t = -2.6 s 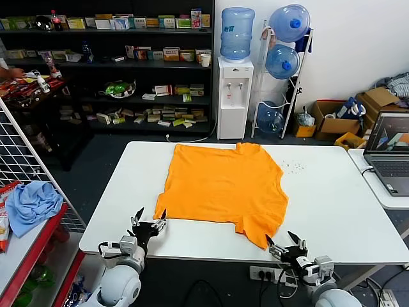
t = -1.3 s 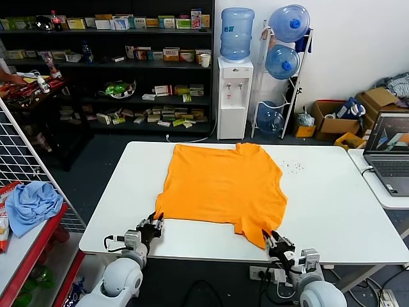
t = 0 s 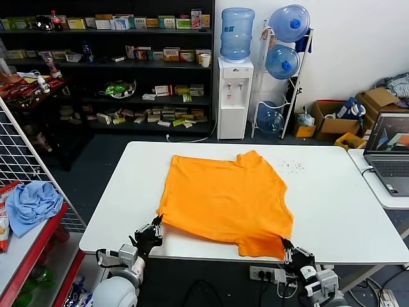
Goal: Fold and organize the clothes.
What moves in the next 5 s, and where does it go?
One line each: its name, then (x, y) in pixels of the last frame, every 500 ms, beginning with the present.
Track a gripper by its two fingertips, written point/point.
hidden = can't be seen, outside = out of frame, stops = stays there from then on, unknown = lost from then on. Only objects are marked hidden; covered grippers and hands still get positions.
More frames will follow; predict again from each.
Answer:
orange T-shirt: (229, 200) (227, 190) (226, 186) (226, 186) (226, 186) (226, 186) (226, 193) (225, 203) (224, 210) stops
robot's left gripper: (160, 215)/(162, 215) (163, 197)/(165, 197) (164, 190)/(165, 190) (157, 194)/(168, 197) (154, 198)/(175, 201) (159, 203)/(170, 204) (163, 211)/(164, 211) (156, 223)/(158, 223) (153, 231)/(158, 232) (141, 223)/(160, 228) (149, 187)/(170, 191)
robot's right gripper: (284, 234)/(282, 235) (289, 207)/(287, 207) (279, 189)/(277, 190) (289, 195)/(277, 198) (302, 209)/(280, 213) (297, 216)/(288, 218) (297, 222)/(296, 222) (299, 234)/(297, 235) (302, 240)/(295, 242) (312, 216)/(291, 219) (309, 186)/(287, 188)

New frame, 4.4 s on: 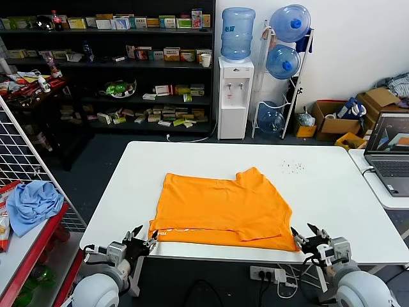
orange T-shirt: (224, 211) (224, 211) (224, 211) (224, 211) (223, 210) (219, 207) (218, 215) (219, 221) stops
robot's left gripper: (143, 228)/(159, 232) (146, 193)/(168, 197) (155, 172)/(175, 174) (162, 174)/(181, 176) (170, 178)/(178, 179) (166, 177)/(167, 177) (160, 186)/(161, 186) (158, 212)/(160, 213) (148, 215)/(162, 218) (148, 220)/(166, 221) (155, 222)/(160, 222)
robot's right gripper: (311, 223)/(292, 226) (311, 191)/(288, 193) (296, 176)/(276, 176) (274, 178)/(260, 178) (265, 182)/(262, 182) (267, 175)/(266, 175) (276, 191)/(275, 191) (282, 218)/(280, 219) (287, 220)/(273, 224) (293, 221)/(270, 227) (292, 222)/(269, 228)

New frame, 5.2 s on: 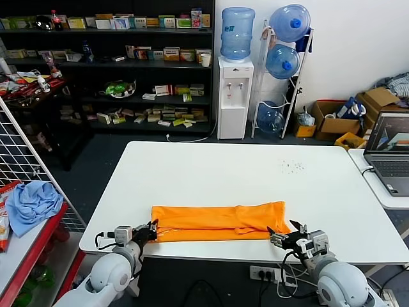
orange T-shirt: (219, 223) (180, 215) (183, 214) (196, 215) (202, 217) (204, 219) (204, 219) (204, 219) (205, 219) (188, 216) (127, 201)
robot's left gripper: (156, 221)/(158, 221) (125, 201)/(127, 202) (131, 194)/(133, 195) (180, 202)/(182, 202) (217, 207)/(220, 207) (214, 201)/(229, 200) (171, 205)/(192, 206) (166, 210)/(185, 212) (175, 214)/(184, 215) (169, 213)/(171, 213) (107, 197)/(110, 198)
robot's right gripper: (292, 222)/(269, 228) (292, 219)/(268, 224) (295, 214)/(271, 219) (309, 209)/(283, 213) (312, 207)/(287, 211) (309, 205)/(284, 208) (302, 205)/(278, 209) (306, 208)/(282, 211) (306, 206)/(282, 209) (303, 203)/(278, 206) (294, 199)/(270, 203)

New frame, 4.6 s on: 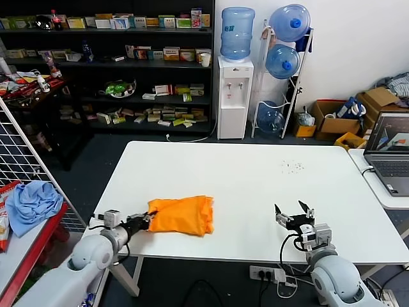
orange T-shirt: (181, 215) (113, 198) (79, 187) (90, 191) (115, 199) (153, 200) (191, 201) (209, 201) (213, 202) stops
robot's left gripper: (160, 212)/(162, 213) (93, 192)/(95, 193) (51, 170)/(54, 172) (78, 181)/(81, 182) (124, 196)/(126, 196) (178, 201)/(181, 201) (220, 197)/(223, 197) (232, 193)/(247, 192) (183, 198)/(206, 202) (151, 198)/(174, 204) (136, 194)/(159, 201)
robot's right gripper: (301, 202)/(277, 206) (293, 199)/(269, 202) (289, 197)/(265, 201) (291, 200)/(267, 204) (296, 203)/(272, 207) (301, 204)/(277, 209) (307, 201)/(283, 206) (307, 198)/(283, 203) (308, 194)/(284, 199) (321, 192)/(296, 195) (329, 193)/(302, 194)

